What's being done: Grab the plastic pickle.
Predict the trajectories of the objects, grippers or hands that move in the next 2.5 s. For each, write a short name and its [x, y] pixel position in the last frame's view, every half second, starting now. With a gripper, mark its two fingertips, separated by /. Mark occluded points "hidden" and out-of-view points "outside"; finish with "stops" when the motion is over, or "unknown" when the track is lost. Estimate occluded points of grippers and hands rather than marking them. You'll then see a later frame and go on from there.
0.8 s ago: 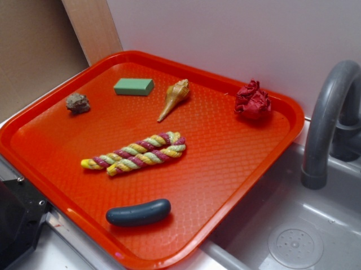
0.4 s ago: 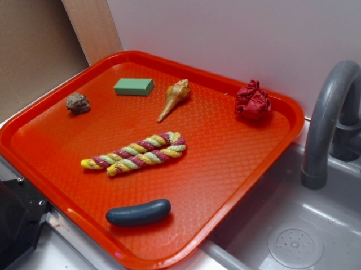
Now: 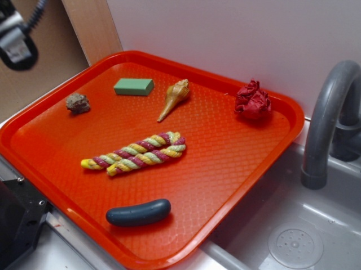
dark green plastic pickle: [139, 213] [139, 213] [139, 213] [138, 207] [134, 175] [130, 143]
robot's right gripper: [20, 39]/[31, 58] [97, 108]/[103, 142] [134, 171]/[147, 210] [147, 196]/[162, 235] [146, 210]/[152, 237] [138, 151]/[151, 171]

